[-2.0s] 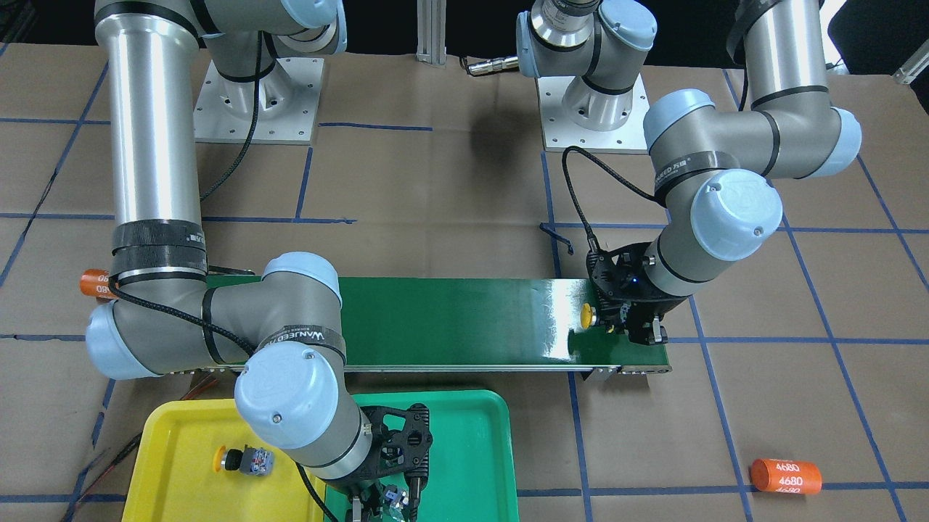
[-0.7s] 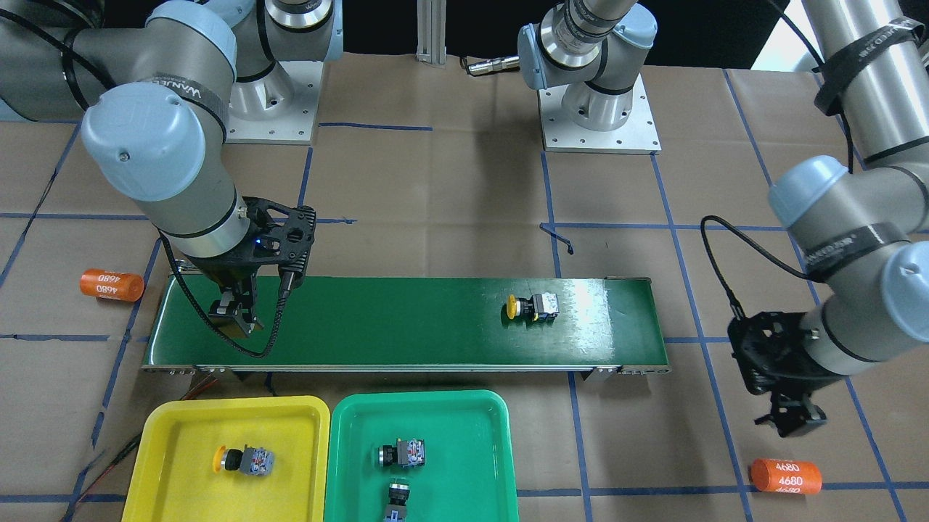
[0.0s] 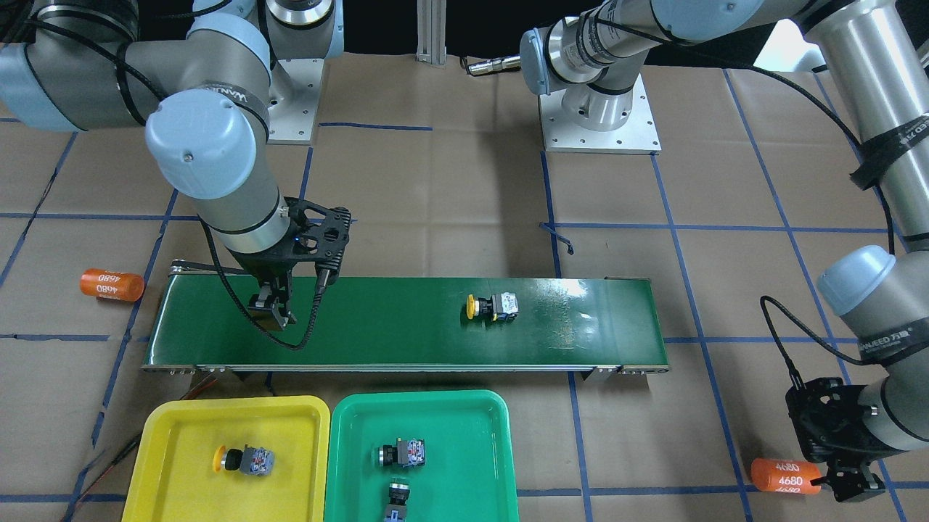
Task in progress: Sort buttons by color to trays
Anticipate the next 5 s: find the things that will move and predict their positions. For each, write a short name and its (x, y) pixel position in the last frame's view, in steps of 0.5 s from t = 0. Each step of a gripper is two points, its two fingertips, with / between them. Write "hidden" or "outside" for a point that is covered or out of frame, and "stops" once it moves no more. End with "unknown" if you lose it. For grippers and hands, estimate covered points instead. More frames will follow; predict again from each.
yellow push button: (492, 307) (463, 307) (434, 306) (403, 306) (369, 306) (336, 307) (304, 309) (261, 310) (211, 323) (169, 382) (164, 502)
orange 4680 cylinder: (785, 476) (785, 475) (785, 473) (779, 456) (742, 398) (678, 341) (626, 315) (589, 306) (561, 307) (532, 306) (497, 306)
robot's left gripper: (816, 479)/(795, 417) (804, 493)/(785, 433) (792, 496)/(777, 446) (789, 483)/(779, 451) (743, 411)/(736, 380) (673, 359)/(667, 330) (617, 328)/(612, 300) (605, 323)/(600, 288) (624, 327)/(608, 275) (656, 269)/(619, 216) (678, 226)/(612, 198)
robot's right gripper: (304, 262)/(288, 320) (324, 278)/(309, 333) (326, 278)/(311, 333) (349, 272)/(335, 326) (377, 276)/(369, 327) (355, 289)/(349, 338) (320, 297)/(311, 339) (274, 305)/(269, 327) (227, 312)/(221, 335) (183, 368)/(174, 396) (198, 474)/(189, 506)

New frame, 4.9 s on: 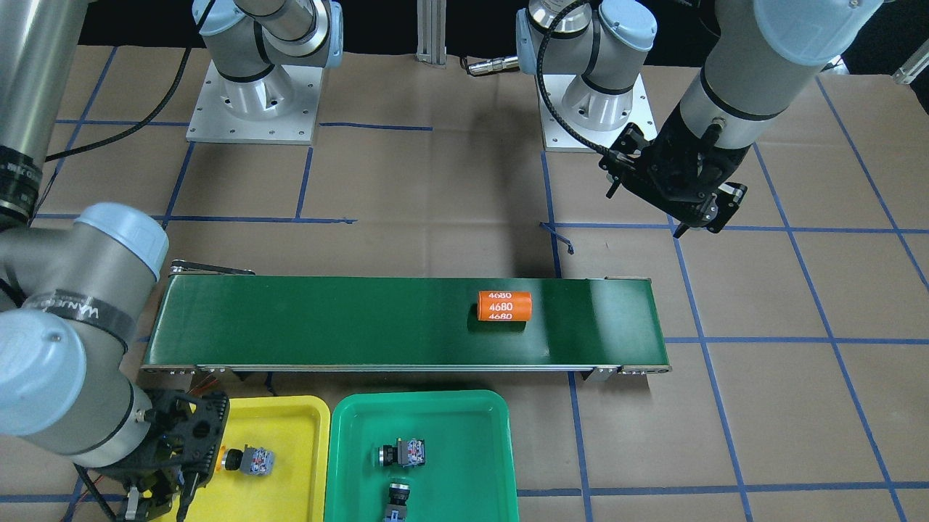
yellow push button: (149, 500) (207, 508) (245, 513) stops
orange 4680 cylinder: (505, 306) (474, 306) (442, 306) (410, 306) (377, 306) (346, 305) (313, 304) (280, 304) (249, 303) (217, 303) (183, 302)
robot's left gripper: (673, 233)/(613, 197) (688, 218)/(617, 211) (688, 213)/(618, 214) stops
robot's right gripper: (189, 452)/(179, 484) (234, 500)/outside (218, 451)/outside (207, 308)/(153, 376) (256, 221)/(176, 247) (261, 178)/(185, 180) (255, 181)/(178, 180) (250, 179)/(173, 177) (251, 169)/(175, 165) (250, 163)/(175, 158) (245, 159)/(169, 152)

